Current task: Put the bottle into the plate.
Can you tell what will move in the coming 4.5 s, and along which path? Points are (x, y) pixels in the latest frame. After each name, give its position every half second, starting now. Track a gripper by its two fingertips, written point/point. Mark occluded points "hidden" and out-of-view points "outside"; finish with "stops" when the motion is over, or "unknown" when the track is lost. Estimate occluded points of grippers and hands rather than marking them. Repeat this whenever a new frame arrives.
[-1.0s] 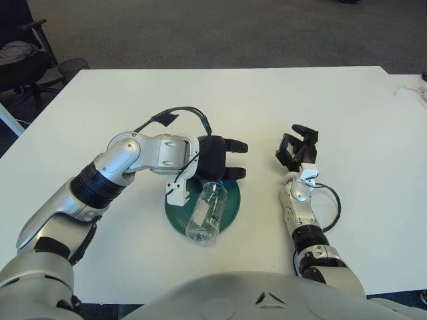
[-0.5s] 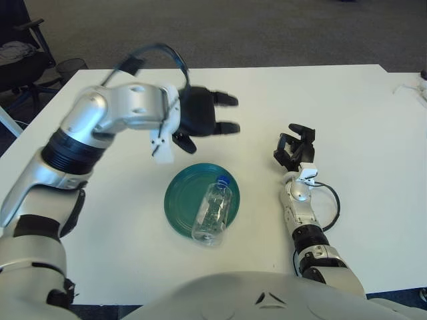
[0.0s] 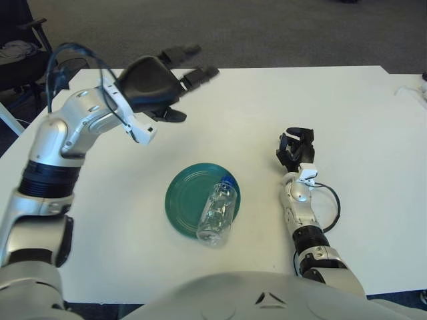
left gripper: (185, 118)/(218, 71) (167, 80)/(177, 37) (157, 102)/(158, 78) (158, 124)/(156, 110) (162, 128)/(162, 118) (166, 132)/(167, 125) (168, 135)/(169, 129) (172, 138)/(173, 133) (176, 139)/(178, 135) (176, 139)/(179, 135)
right gripper: (284, 134)/(287, 131) (280, 135)/(283, 132) (279, 135)/(282, 133) (278, 136)/(281, 134) (277, 137)/(280, 134) (276, 138)/(279, 135) (275, 139)/(277, 136) stops

